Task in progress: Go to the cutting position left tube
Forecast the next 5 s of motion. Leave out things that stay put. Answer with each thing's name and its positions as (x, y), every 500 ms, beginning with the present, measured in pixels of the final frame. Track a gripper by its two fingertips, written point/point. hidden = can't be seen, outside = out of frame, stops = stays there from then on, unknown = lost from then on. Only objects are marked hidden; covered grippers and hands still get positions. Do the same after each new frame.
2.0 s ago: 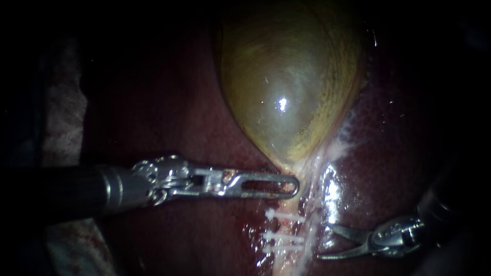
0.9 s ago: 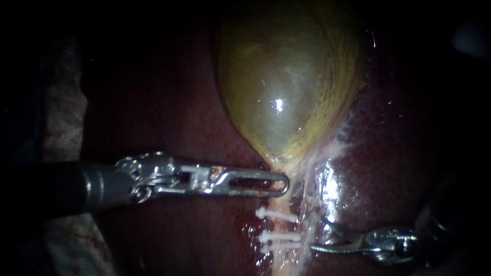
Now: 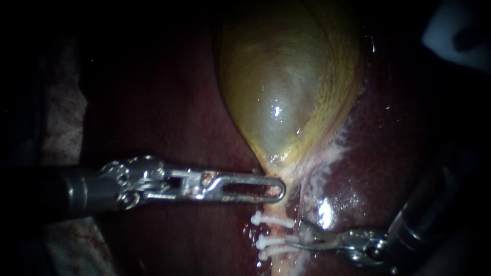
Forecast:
white surgical clip: (277, 241) (274, 239) (274, 238) (276, 241) (276, 242) (275, 243) (274, 243) (273, 243) (271, 244) (263, 245) (265, 245)
white surgical clip: (278, 251) (275, 250) (275, 249) (278, 251) (278, 251) (277, 251) (276, 251) (276, 251) (274, 251) (266, 254) (268, 254)
right gripper: (299, 219)/(284, 243) (288, 221)/(271, 243) (285, 222)/(273, 242) (285, 227)/(274, 241) (279, 229)/(268, 240) (267, 231)/(256, 239) (261, 232)/(251, 239) (260, 233)/(250, 239) (258, 233)/(248, 238) stops

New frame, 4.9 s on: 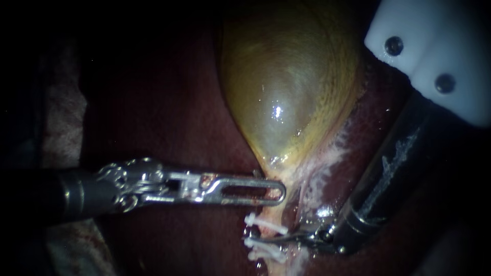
white surgical clip: (264, 245) (268, 245) (272, 245) (267, 245) (267, 242) (268, 242) (264, 245) (267, 248) (270, 251) (272, 254) (272, 258)
white surgical clip: (267, 255) (271, 254) (275, 253) (270, 254) (270, 253) (270, 252) (267, 255) (270, 256) (273, 258) (273, 261) (274, 265)
right gripper: (255, 234)/(247, 237) (255, 232)/(245, 238) (255, 230)/(244, 240) (251, 233)/(241, 239) (253, 234)/(242, 242) (254, 233)/(244, 242) (252, 235)/(243, 239) (250, 232)/(244, 236) (245, 240)/(240, 243) (240, 249)/(234, 250) (233, 256)/(229, 256)

